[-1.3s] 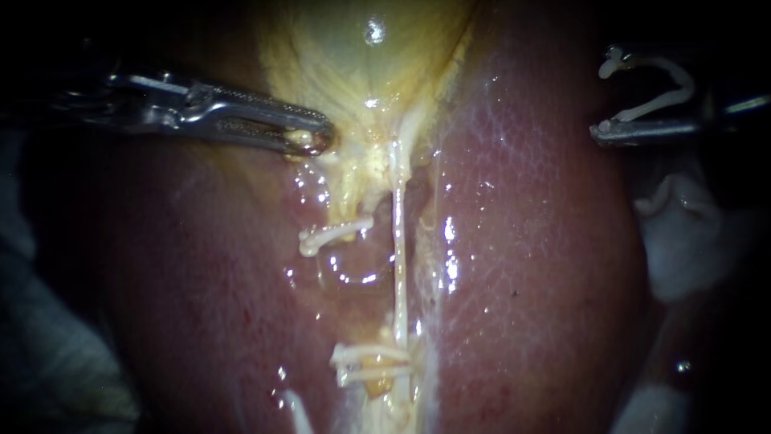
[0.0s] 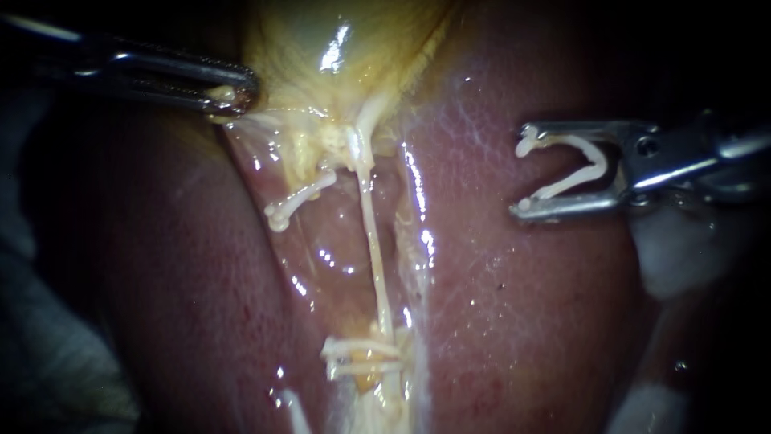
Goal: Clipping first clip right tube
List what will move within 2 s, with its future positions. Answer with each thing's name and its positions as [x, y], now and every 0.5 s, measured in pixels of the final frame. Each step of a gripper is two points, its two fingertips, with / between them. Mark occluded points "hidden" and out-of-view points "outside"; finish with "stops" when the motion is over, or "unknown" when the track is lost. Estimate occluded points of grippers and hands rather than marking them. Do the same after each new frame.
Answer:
white surgical clip: [561, 168] [501, 219] [453, 259] [422, 281] [390, 304]
right gripper: [522, 129]/[512, 211] [464, 185]/[455, 260] [418, 228]/[409, 299] [387, 253]/[380, 322] [356, 277]/[350, 345]

